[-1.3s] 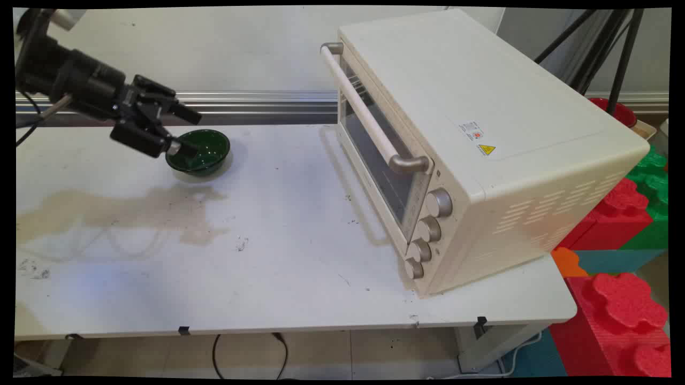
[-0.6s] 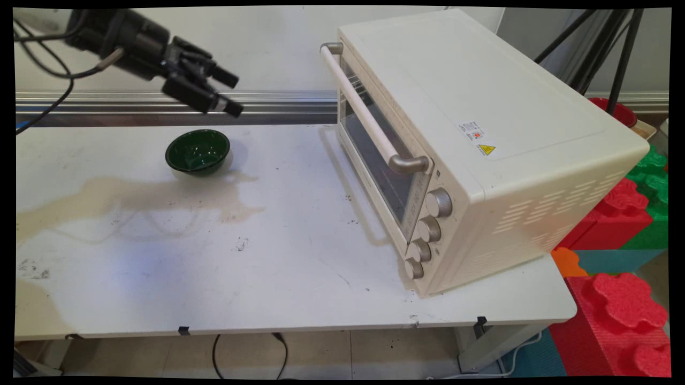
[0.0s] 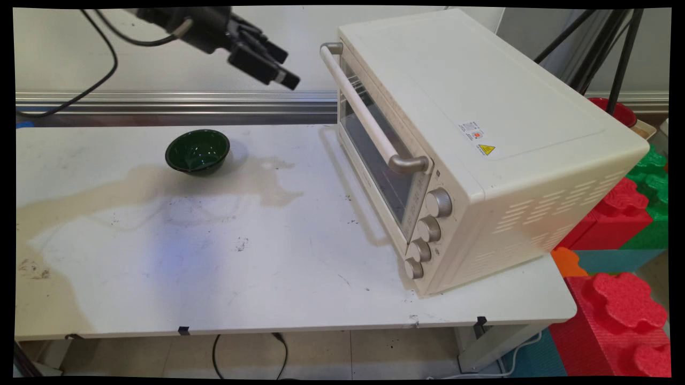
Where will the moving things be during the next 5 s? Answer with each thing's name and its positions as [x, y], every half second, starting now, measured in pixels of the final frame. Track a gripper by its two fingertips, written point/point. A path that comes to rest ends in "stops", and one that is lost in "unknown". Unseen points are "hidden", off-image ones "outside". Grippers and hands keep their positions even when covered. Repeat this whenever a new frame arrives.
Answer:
toaster oven door: [376, 139] [376, 139] [376, 139] [376, 139] [376, 139] [375, 140] [366, 144] [354, 150] [341, 159] [331, 168] [323, 178]
black robot gripper: [296, 83]/[285, 58] [333, 73]/[321, 52] [355, 67]/[343, 60] [367, 70]/[353, 75] [371, 84]/[357, 87] [371, 96]/[358, 97] [356, 108]/[344, 109] [331, 120]/[321, 122] [310, 141]/[299, 141] [293, 163]/[283, 162] [278, 185]/[270, 181]

